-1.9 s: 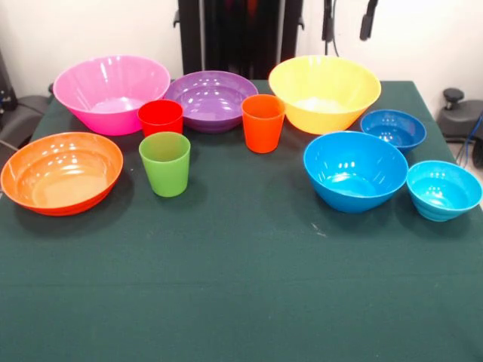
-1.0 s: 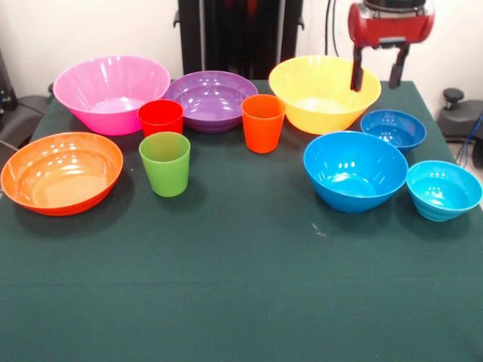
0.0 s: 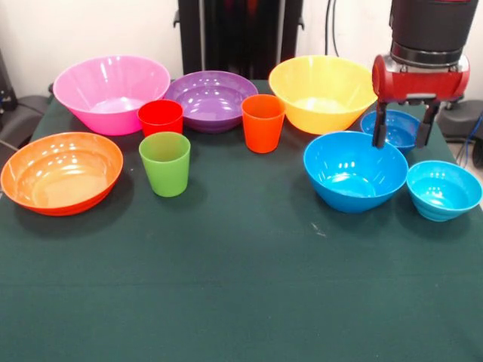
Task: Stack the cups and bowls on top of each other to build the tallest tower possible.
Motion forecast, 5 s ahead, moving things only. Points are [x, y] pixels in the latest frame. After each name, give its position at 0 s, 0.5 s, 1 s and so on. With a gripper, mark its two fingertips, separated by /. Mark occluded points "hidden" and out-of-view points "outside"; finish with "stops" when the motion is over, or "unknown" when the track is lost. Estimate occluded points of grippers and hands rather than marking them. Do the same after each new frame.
gripper: [420, 144]/[389, 144] [419, 159]/[387, 159] [423, 164]/[391, 164] [428, 173]/[397, 174] [419, 176]/[389, 176] [406, 183]/[377, 182] [399, 188]/[371, 187] [395, 187]/[368, 186] [402, 191]/[373, 190] [408, 194]/[378, 192] [367, 195]/[339, 187]

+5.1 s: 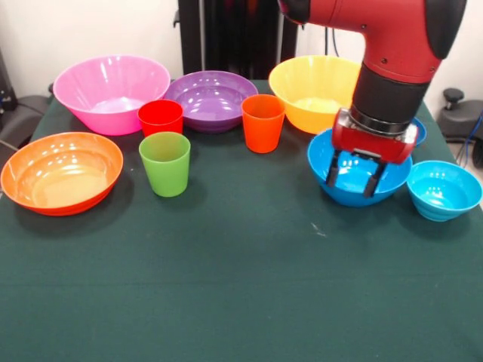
large blue bowl: [359, 166] [366, 167] [366, 167] [366, 167] [366, 167] [366, 167] [367, 173] [359, 167] [363, 167] [375, 167] [391, 161]
small light blue bowl: [444, 190] [449, 192] [449, 192] [449, 192] [449, 192] [449, 192] [456, 195] [457, 195] [457, 195] [460, 194] [467, 190]
small dark blue bowl: [392, 133] [393, 133] [394, 131] [394, 131] [394, 131] [394, 131] [394, 131] [394, 131] [394, 131] [397, 128] [400, 121]
gripper: [367, 195]/[339, 187] [356, 195]/[328, 186] [356, 191]/[328, 182] [360, 173]/[331, 164] [354, 164]/[326, 156] [346, 165]/[319, 158] [338, 161]/[313, 156] [332, 160]/[308, 157] [340, 160]/[316, 159] [349, 161]/[325, 161] [352, 160]/[349, 160]

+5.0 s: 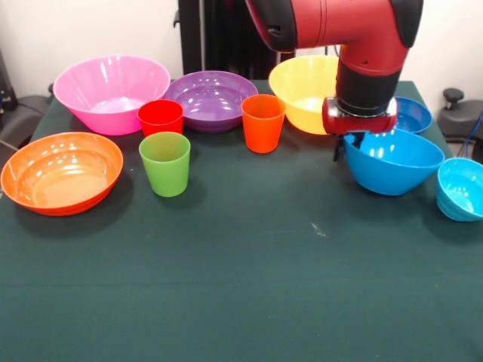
large blue bowl: [392, 161] [388, 159] [371, 164] [326, 176] [291, 194] [293, 198] [294, 200] [294, 200] [294, 201] [290, 210] [283, 225]
gripper: [352, 160]/[349, 160] [350, 154]/[350, 154] [332, 151]/[332, 151] [286, 163]/[286, 163] [248, 206]/[248, 206] [251, 218]/[251, 218] [254, 222]/[254, 222] [254, 223]/[254, 223] [254, 223]/[254, 223] [250, 234]/[250, 234] [242, 252]/[242, 252]

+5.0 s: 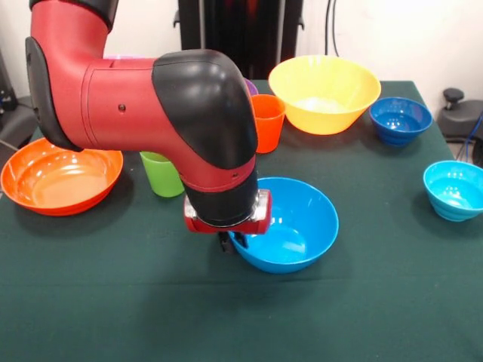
large blue bowl: [283, 225] [281, 232] [277, 234] stops
gripper: [241, 252]/[241, 252] [243, 258]/[227, 258] [245, 251]/[216, 250] [241, 215]/[208, 215] [219, 156]/[186, 155] [224, 112]/[193, 112] [257, 88]/[228, 90] [270, 90]/[243, 93] [276, 87]/[250, 91] [277, 89]/[251, 93] [289, 88]/[263, 92]

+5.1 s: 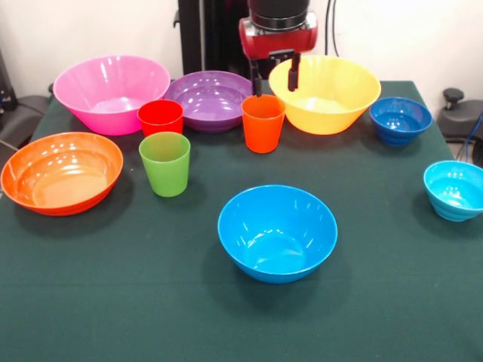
gripper: [292, 88]/[265, 92] [307, 88]/[281, 93] [311, 92]/[285, 97] [322, 103]/[296, 108] [325, 113]/[300, 116] [313, 115]/[286, 116] [301, 115]/[273, 114] [280, 108]/[253, 105] [274, 104]/[248, 99] [276, 101]/[250, 96] [272, 104]/[246, 99]

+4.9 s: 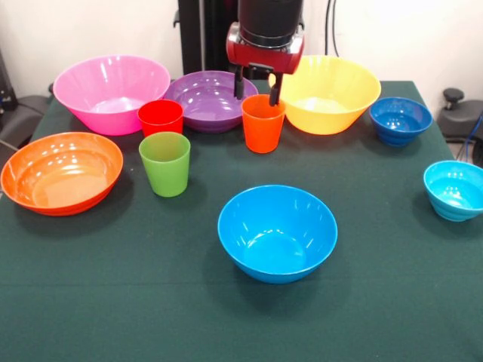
gripper: [273, 103]/[247, 98] [268, 117]/[243, 112] [268, 124]/[243, 119] [265, 121]/[241, 116] [257, 122]/[233, 116] [224, 116]/[201, 109] [190, 105]/[171, 96] [184, 101]/[171, 89] [193, 98]/[182, 85] [202, 95]/[190, 82] [202, 102]/[190, 89]

